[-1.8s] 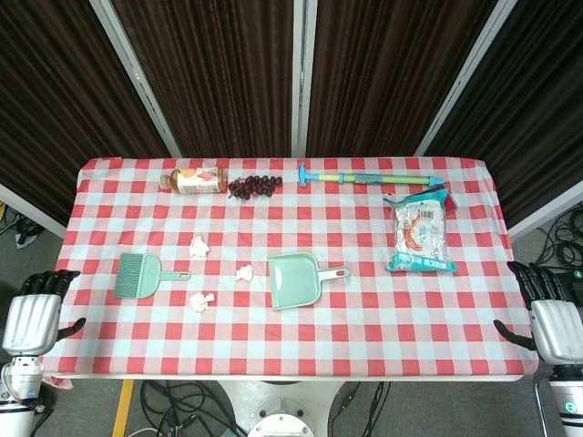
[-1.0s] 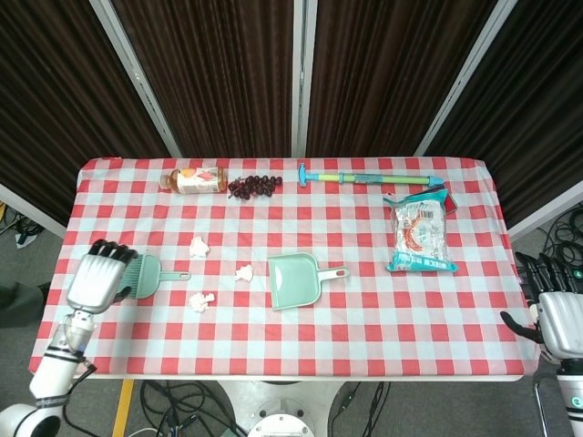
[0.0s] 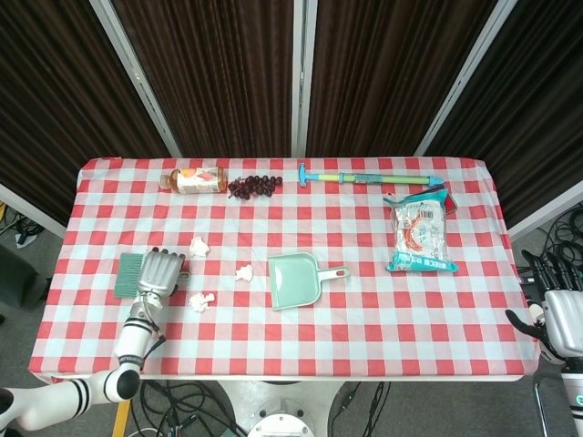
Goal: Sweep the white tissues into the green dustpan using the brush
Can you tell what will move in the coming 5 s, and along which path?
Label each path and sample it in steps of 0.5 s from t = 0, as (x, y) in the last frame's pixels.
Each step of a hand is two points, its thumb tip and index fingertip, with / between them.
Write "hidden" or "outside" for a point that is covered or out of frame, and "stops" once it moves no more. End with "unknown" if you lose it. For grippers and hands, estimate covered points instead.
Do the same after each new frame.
green hand brush: (146, 276) (146, 276) (147, 276) (149, 273) (151, 271) (151, 276) (152, 277) (156, 262) (166, 246) (203, 250) (237, 264)
green dustpan: (300, 280) (300, 280) (300, 280) (300, 280) (300, 280) (300, 280) (300, 280) (297, 276) (293, 272) (287, 273) (281, 273)
left robot hand: (177, 288)/(184, 256) (175, 285)/(181, 256) (174, 283)/(179, 257) (174, 278)/(177, 256) (174, 276)/(175, 258) (172, 280)/(174, 263) (173, 282)/(175, 265) (175, 265)/(177, 248) (184, 247)/(186, 230) (220, 251)/(222, 234) (252, 263)/(254, 246)
right robot hand: (507, 311)/(523, 251) (508, 313)/(525, 253) (507, 314)/(524, 254) (484, 307)/(489, 257) (418, 296)/(402, 260) (357, 289)/(341, 259) (338, 285)/(324, 258) (330, 280)/(319, 254) (324, 276)/(314, 251) (317, 279)/(307, 252) (311, 279)/(302, 253)

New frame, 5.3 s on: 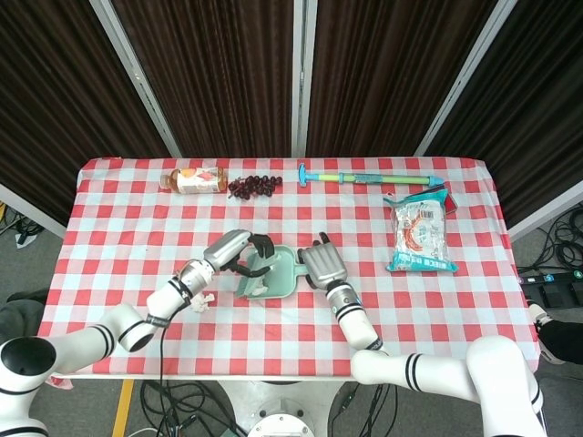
green hand brush: (256, 272) (246, 271) (206, 275) (206, 283) (229, 281) (239, 283) (262, 285) (271, 283) (255, 272) (219, 258) (209, 259)
green dustpan: (277, 272) (275, 276) (275, 280) (276, 283) (278, 285) (280, 284) (275, 287) (271, 290) stops
crumpled white tissue: (257, 283) (267, 283) (264, 284) (264, 287) (266, 288) (270, 288) (271, 291) hidden (273, 288) stops
crumpled white tissue: (260, 290) (265, 293) (265, 296) (266, 299) (268, 300) (272, 298) (273, 301) (277, 301) (275, 300) (279, 304) (279, 304)
crumpled white tissue: (200, 301) (200, 301) (201, 301) (212, 301) (231, 300) (241, 302) (262, 306) (267, 307) (261, 305) stops
left robot hand: (269, 269)/(271, 252) (256, 267)/(256, 251) (220, 271)/(219, 255) (220, 278)/(217, 263) (243, 277)/(240, 262) (253, 277)/(250, 261) (275, 277)/(272, 261) (285, 275)/(282, 259) (271, 269)/(269, 251) (234, 256)/(235, 239) (207, 253)/(215, 224)
right robot hand: (307, 278)/(300, 252) (305, 280)/(296, 255) (306, 282)/(295, 258) (306, 285)/(295, 261) (306, 285)/(295, 262) (304, 282)/(295, 260) (299, 285)/(291, 263) (300, 289)/(291, 266) (300, 290)/(289, 264) (310, 294)/(290, 250) (335, 278)/(319, 231)

